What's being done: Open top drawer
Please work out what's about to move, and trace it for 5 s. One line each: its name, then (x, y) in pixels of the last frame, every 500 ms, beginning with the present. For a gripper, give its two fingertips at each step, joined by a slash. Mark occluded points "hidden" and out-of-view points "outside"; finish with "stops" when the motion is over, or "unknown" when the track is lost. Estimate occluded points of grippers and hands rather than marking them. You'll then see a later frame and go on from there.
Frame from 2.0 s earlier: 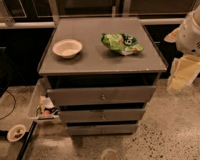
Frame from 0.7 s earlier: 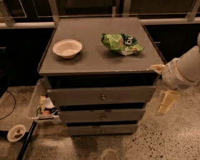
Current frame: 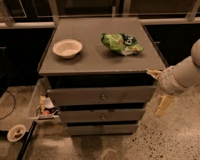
robot gripper with tan fingers: (147, 72)/(157, 116) (141, 76)/(151, 117) (137, 79)/(145, 118) (133, 80)/(140, 118) (129, 80)/(137, 116) (126, 80)/(134, 115) (123, 80)/(132, 113) (122, 81)/(129, 110) (122, 85)/(125, 103) (122, 88)/(123, 100) (122, 88)/(123, 100)

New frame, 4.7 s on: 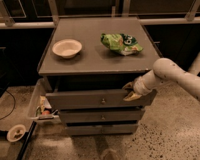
gray drawer with metal knob: (102, 93) (102, 93) (102, 94) (102, 94) (102, 96) (102, 96) (102, 96) (102, 97) (102, 99) (102, 100) (102, 101)
robot gripper with tan fingers: (122, 88)/(123, 100) (122, 88)/(123, 100) (122, 89)/(123, 101) (122, 90)/(124, 103) (124, 92)/(126, 103) (124, 92)/(126, 104) (124, 93)/(126, 104) (126, 94)/(127, 106) (131, 98)/(133, 112) (136, 102)/(138, 118) (137, 104)/(139, 115)

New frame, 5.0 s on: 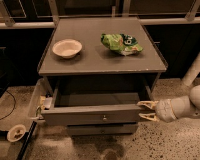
gray drawer with metal knob: (102, 101) (102, 101) (102, 102) (102, 102) (102, 102) (102, 102) (102, 101) (102, 102) (102, 104) (102, 106) (102, 107)
robot gripper with tan fingers: (137, 104)/(139, 115) (137, 104)/(139, 115) (137, 105)/(140, 120) (134, 100)/(147, 128) (130, 98)/(143, 129) (127, 98)/(138, 127) (129, 99)/(140, 129) (130, 102)/(141, 129) (132, 107)/(138, 126) (133, 112)/(137, 128) (132, 106)/(143, 134)

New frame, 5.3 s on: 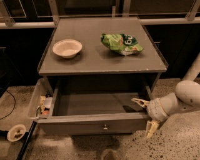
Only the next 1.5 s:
robot gripper with tan fingers: (132, 99)/(147, 138) (132, 98)/(149, 138) (138, 92)/(156, 134) (143, 86)/(163, 130)

